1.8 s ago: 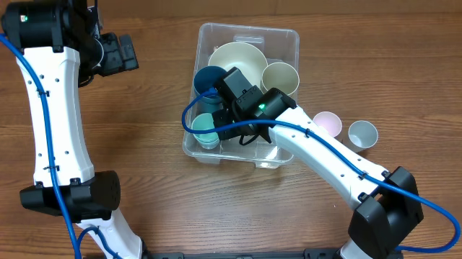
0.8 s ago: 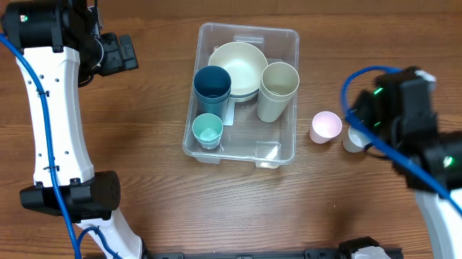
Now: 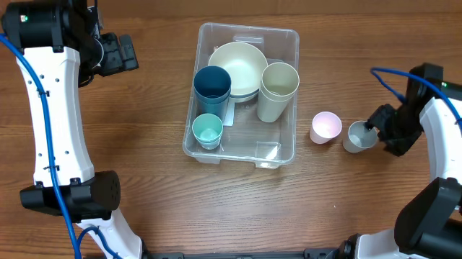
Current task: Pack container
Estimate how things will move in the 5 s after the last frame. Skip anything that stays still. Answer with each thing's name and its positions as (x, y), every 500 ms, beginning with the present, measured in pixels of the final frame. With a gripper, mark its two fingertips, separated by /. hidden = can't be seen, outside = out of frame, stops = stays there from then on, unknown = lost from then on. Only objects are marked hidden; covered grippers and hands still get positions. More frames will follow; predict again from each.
small grey cup: (360, 137) (359, 137) (328, 127) (298, 117) (268, 116) (246, 123) (243, 135) stops
robot's right gripper: (366, 132)/(384, 149) (366, 148)/(369, 151) (388, 143)/(388, 144) (332, 121)/(332, 121) (271, 122)/(272, 122) (260, 127)/(260, 127) (253, 130)/(260, 131) (259, 125)/(272, 126) (308, 111)/(329, 118) (340, 114)/(358, 125) (336, 122)/(351, 132)

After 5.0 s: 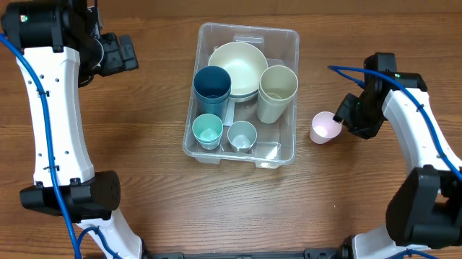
small pink cup: (326, 127) (323, 127) (329, 122) (320, 118) (263, 126) (249, 130) (243, 134) stops
robot's right gripper: (336, 122)/(351, 132) (332, 132)/(339, 137) (337, 138)/(337, 138) (332, 129)/(332, 129) (276, 128)/(277, 128) (262, 130)/(262, 130) (256, 136)/(263, 136) (295, 113)/(316, 119) (411, 101)/(430, 128) (386, 90)/(411, 116) (385, 90)/(411, 116)

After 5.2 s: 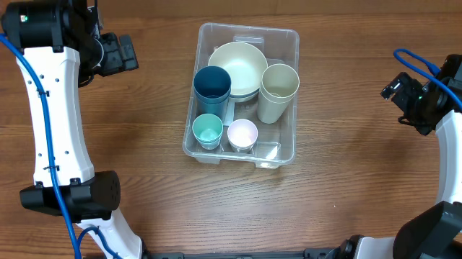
robot's left gripper: (92, 77)/(134, 64) (92, 77)/(134, 64) (92, 74)/(133, 61) (97, 30)/(148, 33) (107, 98)/(153, 104) (127, 144)/(167, 151) (127, 153)/(166, 158) (119, 153)/(159, 156) stops
robot's right gripper: (385, 90)/(411, 116) (385, 90)/(411, 116) (385, 90)/(411, 116) (385, 90)/(411, 116) (385, 90)/(411, 116) (385, 90)/(410, 116) (385, 90)/(410, 116) (385, 90)/(410, 116) (385, 90)/(410, 116) (372, 74)/(404, 96) (363, 111)/(402, 125)

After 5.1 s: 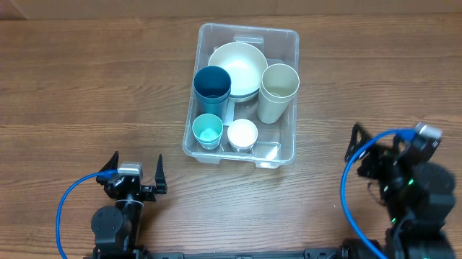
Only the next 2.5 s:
robot's right gripper: (355, 127)/(392, 140) (338, 158)/(370, 169) (334, 164)/(365, 174) stops

